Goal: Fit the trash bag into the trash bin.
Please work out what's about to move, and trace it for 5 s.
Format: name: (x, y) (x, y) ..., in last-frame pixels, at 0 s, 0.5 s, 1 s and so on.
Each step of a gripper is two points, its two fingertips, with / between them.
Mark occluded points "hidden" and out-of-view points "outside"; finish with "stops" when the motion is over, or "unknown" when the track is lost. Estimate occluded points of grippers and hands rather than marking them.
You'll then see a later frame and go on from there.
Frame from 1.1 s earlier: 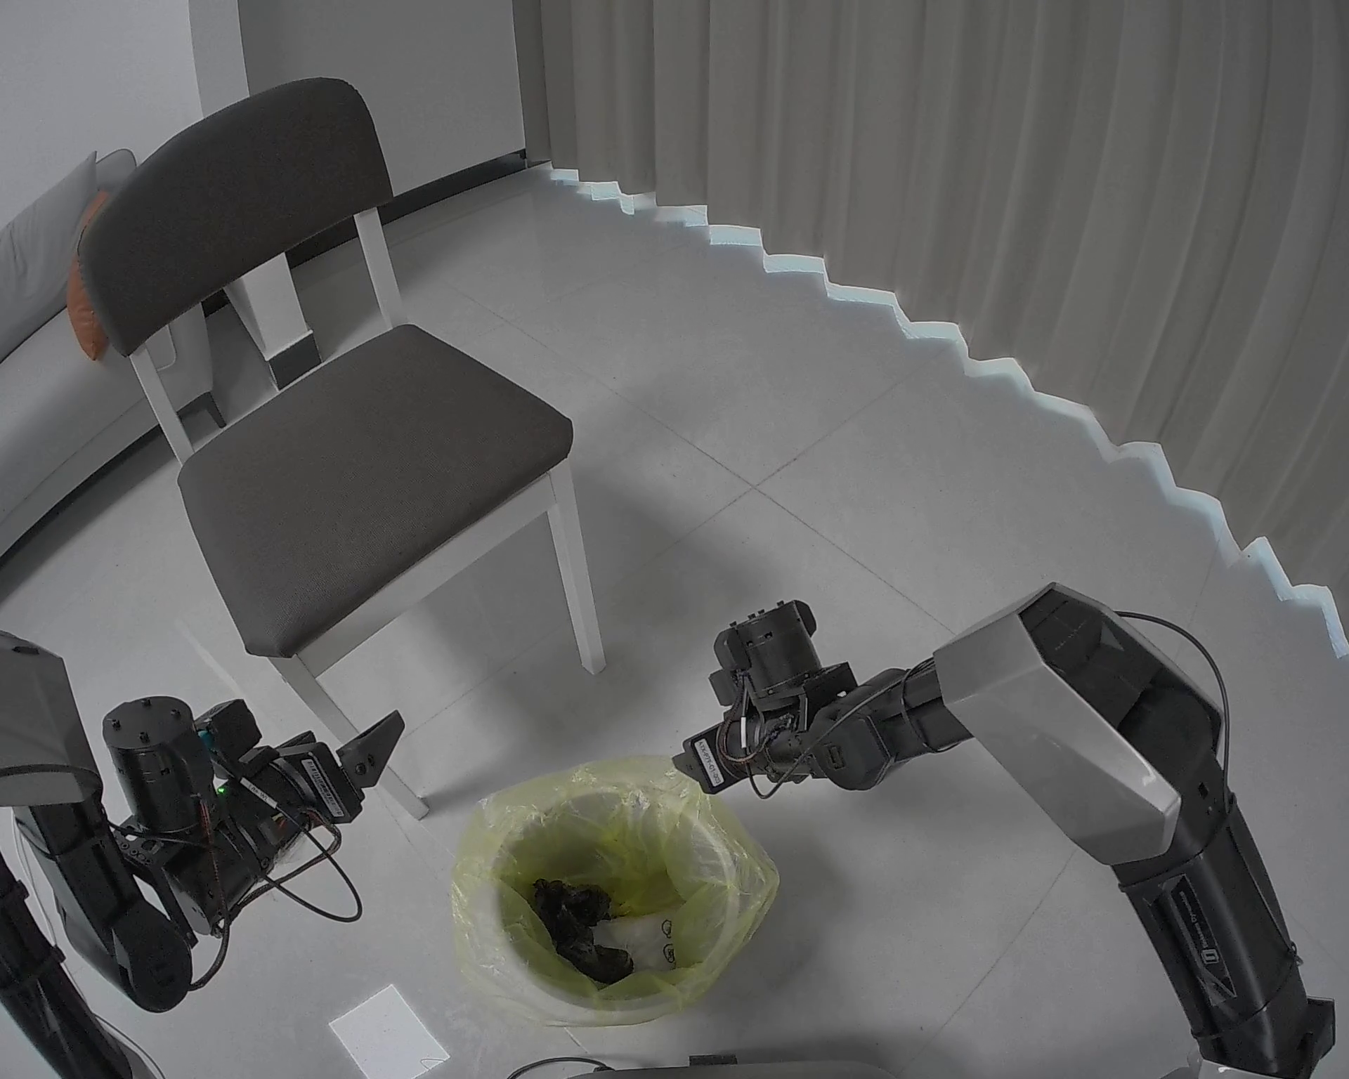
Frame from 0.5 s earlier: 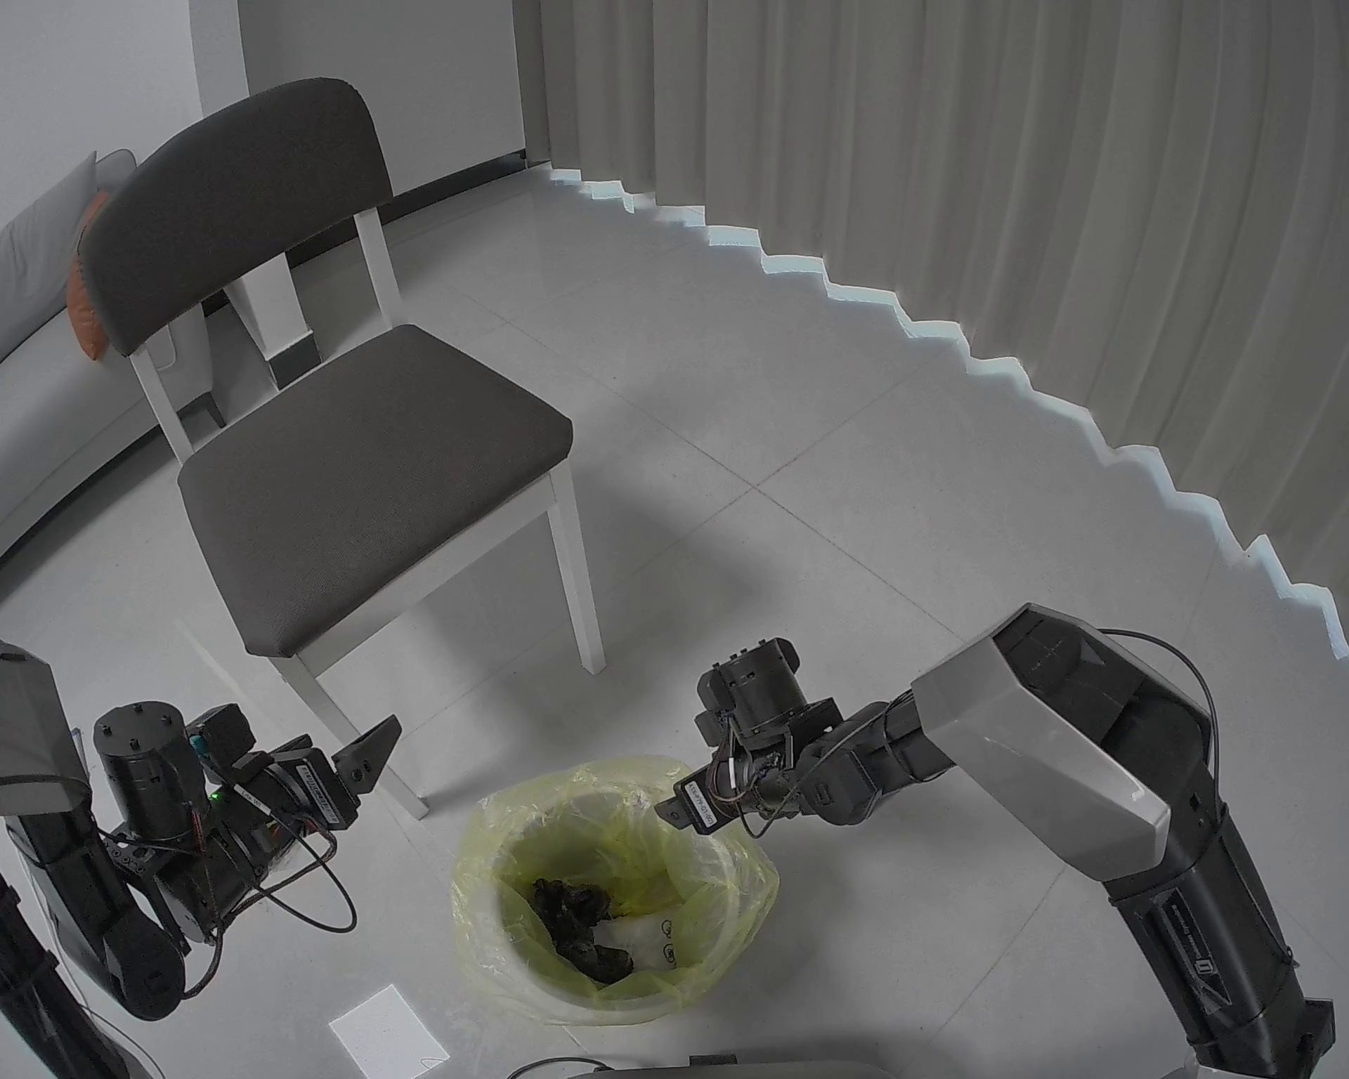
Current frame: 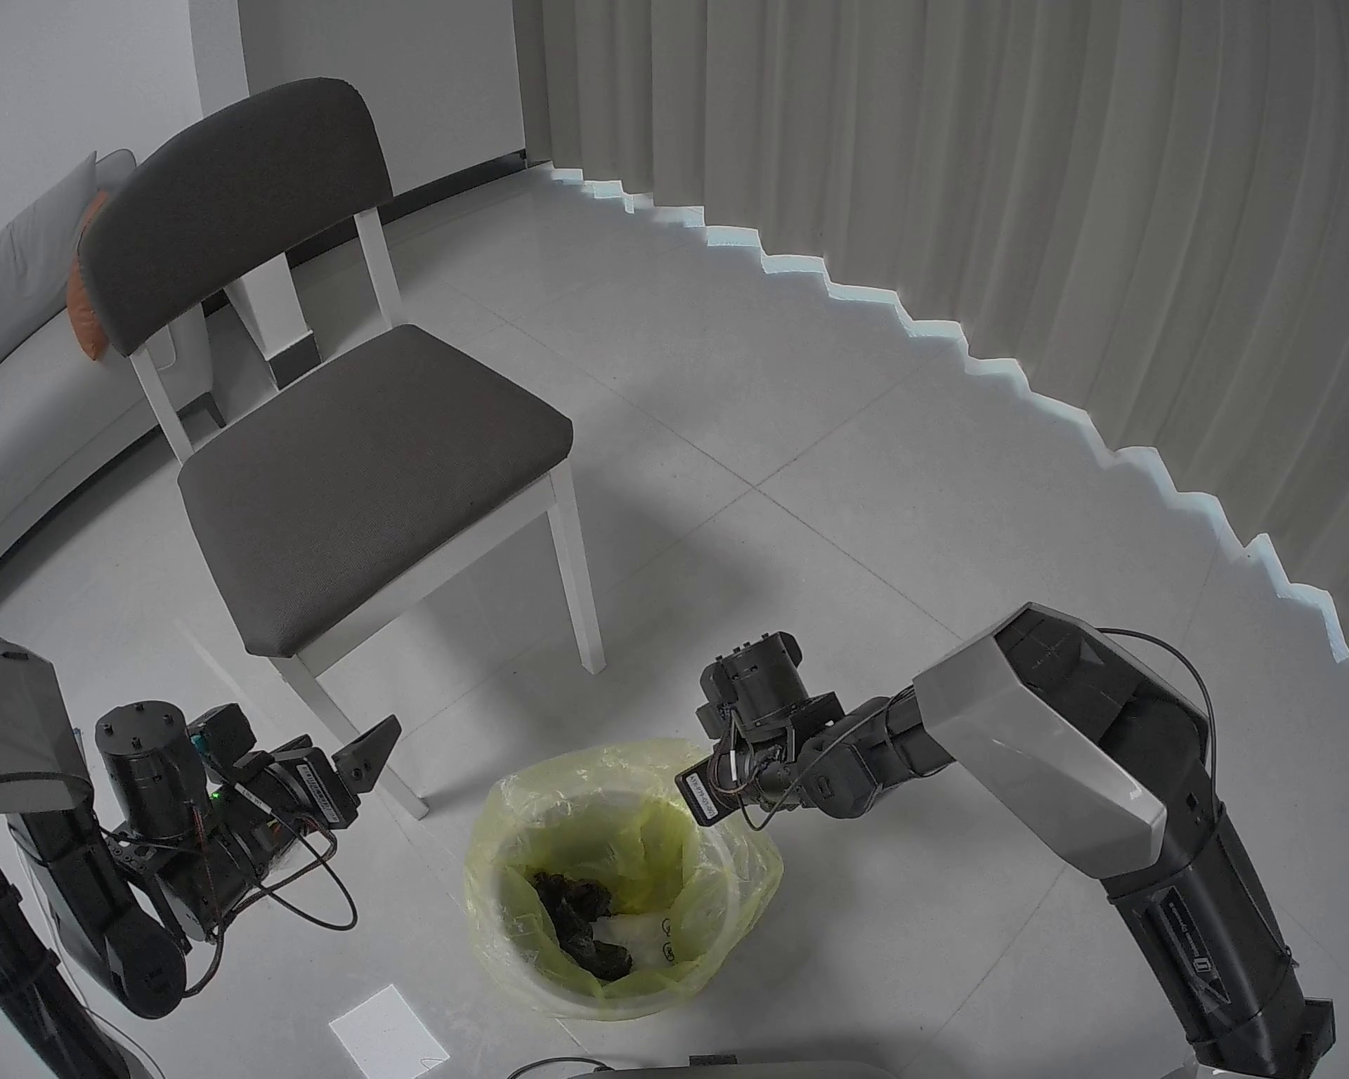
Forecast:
yellow plastic trash bag: (622, 877) (619, 877) (614, 881) (609, 888) (604, 894) (600, 884) (599, 845) stops
white round trash bin: (615, 902) (612, 900) (608, 899) (603, 898) (598, 898) (594, 888) (592, 849) stops
robot's left gripper: (313, 745)/(399, 731) (314, 746)/(399, 732) (310, 750)/(395, 736) (304, 749)/(389, 734) (298, 741)/(383, 727) (286, 700)/(370, 689) (234, 688)/(319, 690) (143, 778)/(231, 825) (28, 830)/(104, 883) (63, 898)/(158, 945) (69, 904)/(166, 953)
robot's right gripper: (701, 777)/(705, 775) (701, 763)/(705, 761) (709, 839)/(712, 837) (659, 835)/(733, 796) (643, 746)/(730, 705) (706, 732)/(803, 684) (854, 656)/(964, 611) (1076, 594)/(1180, 569) (1311, 700)/outside (1304, 864)/outside (1286, 891)/outside

